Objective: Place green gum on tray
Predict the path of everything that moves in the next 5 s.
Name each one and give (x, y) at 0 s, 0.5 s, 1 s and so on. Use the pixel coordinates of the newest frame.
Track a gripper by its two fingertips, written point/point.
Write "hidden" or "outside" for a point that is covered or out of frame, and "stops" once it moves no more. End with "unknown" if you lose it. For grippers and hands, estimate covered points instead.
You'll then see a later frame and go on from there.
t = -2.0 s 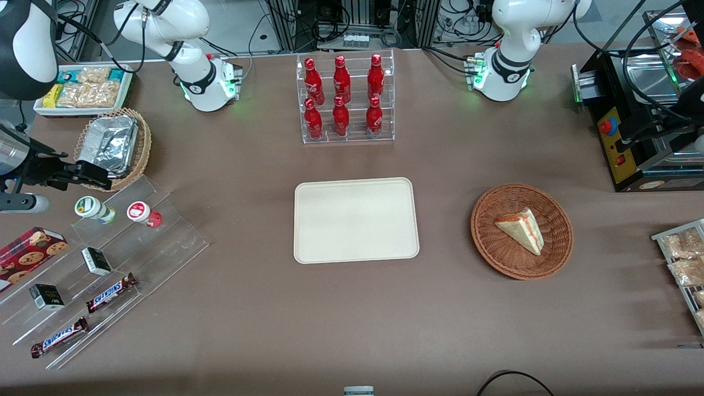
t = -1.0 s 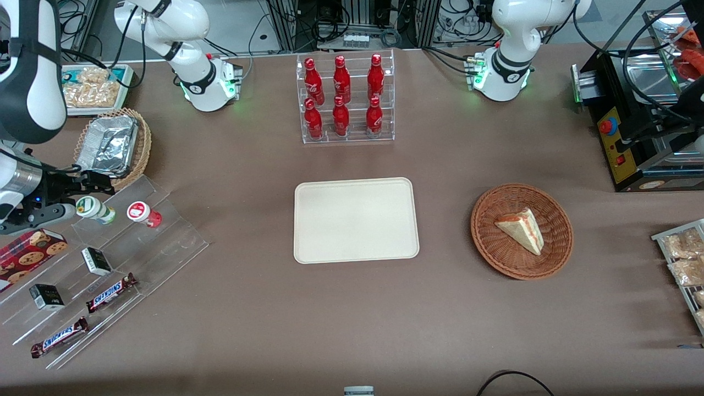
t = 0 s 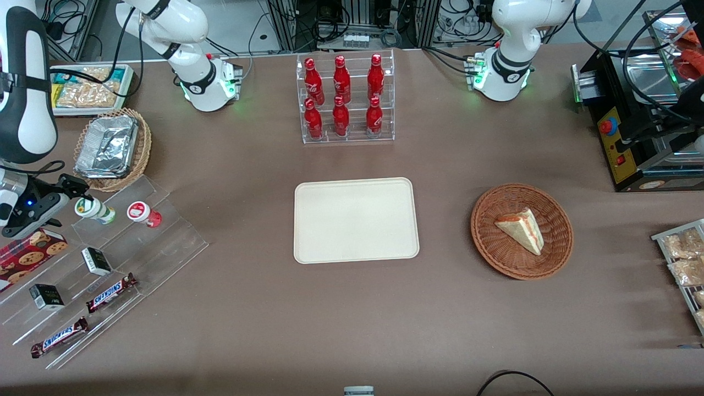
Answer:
green-lidded white gum bottle: (95, 209) (95, 209) (95, 209) (95, 209) (92, 211) (85, 215) (108, 214) (156, 214) (216, 210) hidden hidden
gripper: (62, 223)/(91, 200) (71, 219)/(100, 196) (75, 219)/(103, 197) (78, 219)/(104, 198) (85, 217)/(102, 202) (75, 222)/(93, 207) (84, 221)/(104, 207) (137, 220)/(157, 208) (202, 209)/(223, 201) (263, 209)/(283, 205) (308, 207)/(327, 206)

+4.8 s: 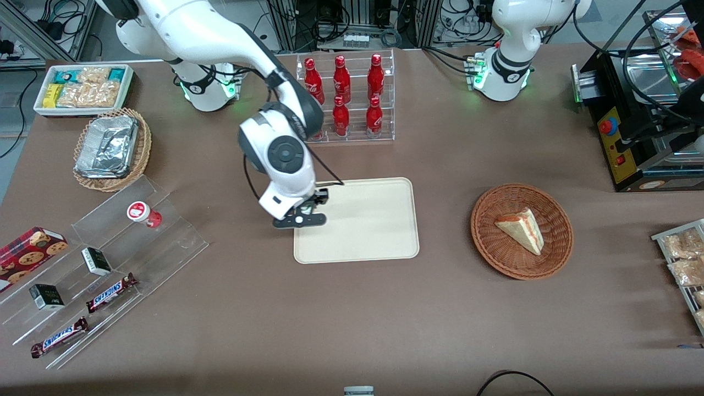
gripper: (295, 207)/(315, 206) (330, 206)/(348, 207) (344, 207)/(362, 207) (345, 209)/(363, 209) (346, 210)/(363, 211) (340, 210)/(368, 210) (340, 210)/(369, 210) (334, 207)/(363, 206) (299, 197)/(331, 191) (245, 205)/(280, 197) (167, 219)/(203, 212)

